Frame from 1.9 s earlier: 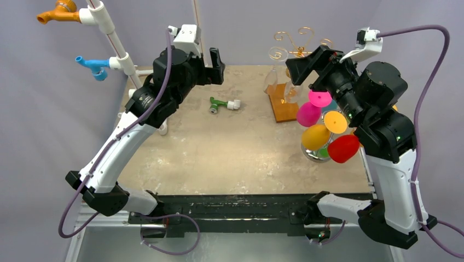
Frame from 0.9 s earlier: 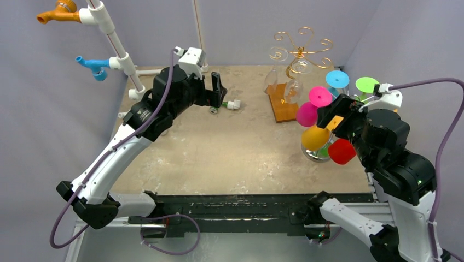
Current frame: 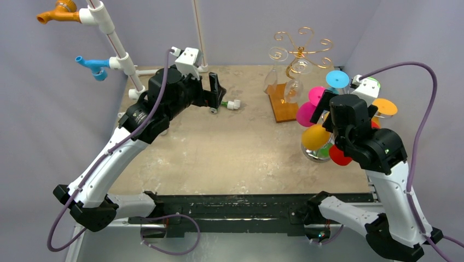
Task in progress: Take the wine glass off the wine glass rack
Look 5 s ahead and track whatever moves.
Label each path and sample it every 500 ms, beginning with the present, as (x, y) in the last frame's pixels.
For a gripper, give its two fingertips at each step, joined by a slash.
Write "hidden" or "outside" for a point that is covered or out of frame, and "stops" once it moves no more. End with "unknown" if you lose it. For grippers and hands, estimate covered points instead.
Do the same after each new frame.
robot's right gripper: (319, 110)/(346, 119) (325, 103)/(352, 113) (327, 100)/(354, 109) (325, 107)/(352, 115) (323, 111)/(350, 120) (321, 114)/(347, 124) stops

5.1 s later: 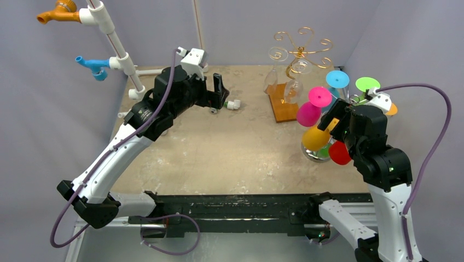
yellow wine glass: (323, 132) (323, 130) (321, 127) (319, 127) (318, 126) (318, 124) (321, 123) (323, 122) (328, 124) (329, 128) (327, 131)
robot's right gripper: (323, 117)/(347, 127) (324, 116)/(345, 126) (324, 113)/(345, 122) (322, 114)/(342, 122) (321, 113)/(342, 122) (320, 110)/(340, 119) (324, 109)/(344, 118) (327, 109)/(348, 119) (330, 112)/(351, 122) (332, 115)/(353, 125) (332, 119)/(353, 129)

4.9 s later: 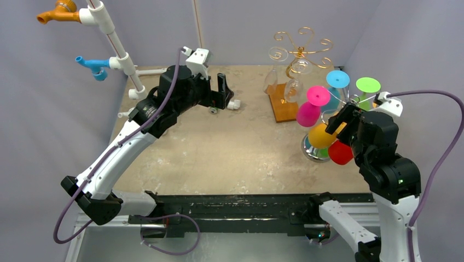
yellow wine glass: (328, 131) (322, 132) (301, 130) (278, 115) (264, 101) (259, 99) (255, 99) (252, 99) (234, 102) (209, 112) (199, 120)
robot's left gripper: (210, 87)/(233, 93) (213, 90)/(235, 95) (224, 107)/(241, 111) (232, 115)/(236, 112) (235, 113)/(233, 109) (237, 110)/(232, 107) (239, 110)/(237, 108) (239, 105)/(239, 105) (232, 94)/(232, 94) (213, 119)/(213, 119) (205, 121)/(205, 121)
robot's right gripper: (332, 118)/(353, 128) (327, 121)/(348, 130) (310, 120)/(329, 124) (292, 100)/(308, 105) (285, 86)/(298, 92) (282, 83)/(293, 88) (279, 84)/(289, 89) (281, 88)/(294, 94) (296, 92)/(316, 97) stops

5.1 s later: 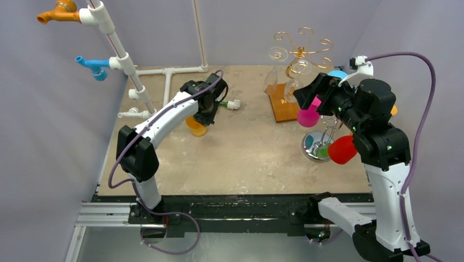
robot's left gripper: (205, 125)/(205, 125) (201, 122)/(209, 125) (198, 114)/(212, 119) (198, 103)/(216, 109) (211, 92)/(234, 100) (213, 95)/(236, 103) stops
robot's right gripper: (296, 91)/(318, 95) (296, 94)/(318, 98) (298, 95)/(320, 99) (307, 96)/(330, 102) (314, 92)/(340, 99) (308, 94)/(335, 99) (306, 94)/(333, 99) (307, 93)/(334, 98) (305, 93)/(333, 98) stops

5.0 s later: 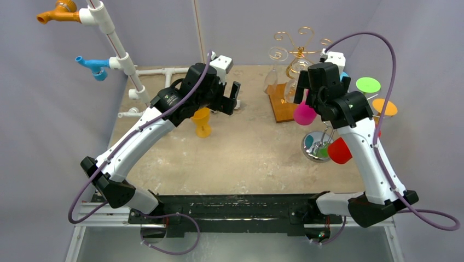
pink wine glass: (310, 106) (312, 109) (311, 107) (312, 106) (312, 105) (311, 105) (310, 100) (312, 98) (316, 97) (317, 99) (318, 102)
robot's right gripper: (303, 95)/(329, 99) (303, 95)/(330, 100) (304, 94)/(330, 99) (307, 94)/(330, 99) (308, 92)/(331, 97) (308, 92)/(330, 97) (307, 86)/(330, 91) (309, 84)/(332, 89) (314, 83)/(336, 89) (316, 85)/(338, 91) (317, 88)/(340, 95)

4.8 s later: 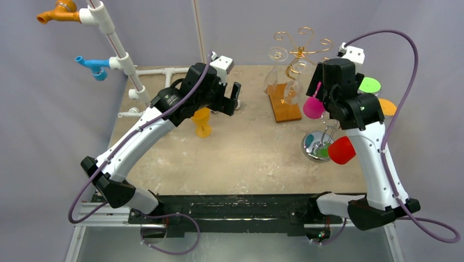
pink wine glass: (318, 101) (318, 105) (315, 108) (300, 109) (274, 96) (255, 84) (252, 82) (249, 80) (249, 81) (255, 78) (254, 90)
robot's left gripper: (215, 95)/(236, 104) (216, 95)/(237, 105) (219, 97)/(240, 105) (225, 105)/(244, 111) (225, 101)/(236, 100) (232, 93)/(232, 90) (232, 91)/(228, 89) (230, 89)/(227, 87) (231, 89)/(231, 88) (239, 84)/(239, 84) (247, 94)/(247, 94)
robot's right gripper: (317, 86)/(339, 93) (317, 91)/(339, 98) (313, 95)/(336, 101) (301, 100)/(323, 104) (284, 87)/(302, 90) (271, 69)/(286, 73) (271, 63)/(284, 68) (271, 65)/(281, 70) (272, 67)/(282, 72) (279, 71)/(295, 77) (299, 72)/(321, 78)

